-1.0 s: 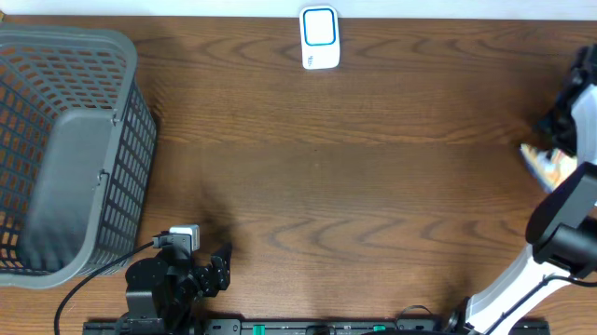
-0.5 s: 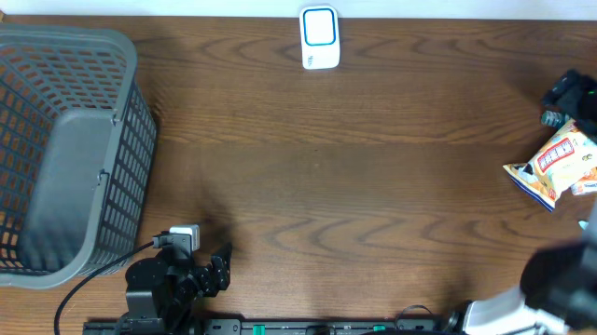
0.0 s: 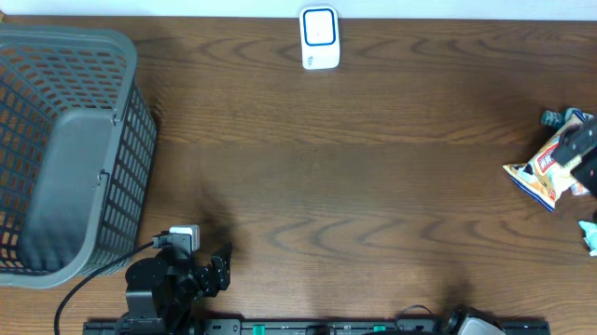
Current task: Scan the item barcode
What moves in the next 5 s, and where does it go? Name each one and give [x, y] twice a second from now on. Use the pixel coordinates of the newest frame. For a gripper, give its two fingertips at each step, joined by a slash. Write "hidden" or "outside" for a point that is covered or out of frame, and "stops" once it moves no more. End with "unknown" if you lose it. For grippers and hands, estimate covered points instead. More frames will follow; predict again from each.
robot's left gripper: [194, 243]/[229, 246] [194, 243]/[229, 246] [194, 243]/[229, 246] [194, 243]/[229, 246] [194, 243]/[229, 246] [194, 243]/[229, 246] [194, 243]/[229, 246] [194, 243]/[229, 246] [194, 243]/[229, 246] [194, 243]/[229, 246] [175, 189]/[215, 196]
robot's right gripper: [568, 132]/outside [569, 179]/outside [536, 188]/[595, 210] [479, 188]/[522, 194] [461, 178]/[502, 181] [450, 180]/[494, 183] [441, 187]/[489, 191] stops

